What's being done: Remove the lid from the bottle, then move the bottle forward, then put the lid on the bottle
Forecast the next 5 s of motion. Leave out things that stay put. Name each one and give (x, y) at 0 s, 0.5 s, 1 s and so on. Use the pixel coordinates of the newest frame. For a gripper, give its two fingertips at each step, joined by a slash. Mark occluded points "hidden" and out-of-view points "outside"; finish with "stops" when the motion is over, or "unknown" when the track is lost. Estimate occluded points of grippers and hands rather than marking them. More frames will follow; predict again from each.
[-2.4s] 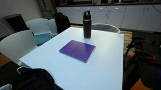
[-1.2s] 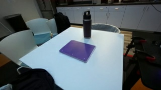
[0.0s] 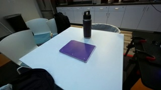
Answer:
black bottle lid with handle: (87, 15) (87, 15) (87, 15) (87, 15) (87, 15) (87, 15) (87, 15) (88, 11) (89, 6) hidden (105, 4)
gripper: outside (95, 3)/(85, 4) (91, 3)/(82, 2) (91, 6)/(82, 5) (91, 12)/(82, 11) (90, 14)/(84, 13) (88, 14)/(86, 14) (88, 12)/(86, 12) (88, 7)/(86, 7) outside (107, 4)/(104, 4)

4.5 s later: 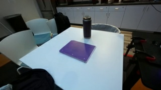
black bottle lid with handle: hidden (105, 3) (110, 11) (104, 38) (102, 52) (101, 59) (101, 62) stops
gripper: outside (107, 3)/(103, 3) (111, 9)/(107, 10) (105, 34)/(101, 35) (103, 52)/(100, 54) (102, 57)/(100, 59) (103, 60)/(100, 62) (106, 52)/(96, 57) (103, 17)/(91, 20) (99, 5)/(88, 7) (97, 6)/(86, 8)

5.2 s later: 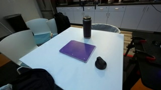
dark insulated bottle: (87, 27) (87, 27) (87, 27) (87, 27) (87, 27) (87, 27) (87, 27) (87, 27) (87, 27) (90, 25) (95, 23)
gripper: (94, 9)/(84, 10) (92, 15)/(82, 17) (91, 17)/(82, 18) (90, 17)/(81, 19) (90, 17)/(81, 19) (92, 16)/(83, 18) (91, 17)/(83, 18) (91, 18)/(83, 20) (90, 18)/(83, 19) (93, 17)/(85, 18) (97, 12)/(89, 14)

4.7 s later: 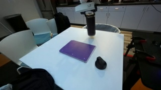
dark insulated bottle: (91, 24) (98, 23) (105, 22) (108, 25) (113, 27) stops
gripper: (94, 15)/(86, 17) (101, 12)/(92, 13) (111, 12)/(102, 12) (114, 15)/(106, 15) (119, 19)/(110, 18) (119, 20)/(111, 19) (119, 19)/(111, 18) (118, 15)/(109, 14) (111, 9)/(99, 8) (107, 12)/(94, 14) (107, 13)/(93, 15)

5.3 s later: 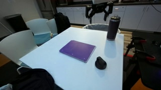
black bottle lid with handle: (101, 63) (101, 63) (101, 63) (101, 63) (101, 63) (101, 63) (101, 61) (100, 57) (100, 54) (100, 41) (100, 24)
gripper: (104, 21)/(91, 23) (102, 42)/(91, 45) (109, 52)/(99, 57) (108, 51)/(99, 56) (107, 52)/(97, 57) (105, 54)/(96, 60) (103, 57)/(93, 63) (100, 61)/(95, 64) (100, 56)/(97, 58) (99, 30)/(96, 31) (100, 17)/(97, 18)

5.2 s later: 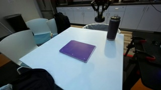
black bottle lid with handle: (100, 17) (104, 15) (106, 13) (112, 8) (116, 9) (117, 11) (117, 11) (117, 12) (116, 15) stops
gripper: (101, 16)/(98, 16) (106, 13)/(103, 14) (107, 11)/(105, 11) (114, 6)/(111, 6) (118, 8)/(115, 8) (119, 10)/(116, 10) (119, 10)/(116, 11) (119, 11)/(116, 11) (120, 11)/(114, 11) (123, 9)/(112, 9) outside

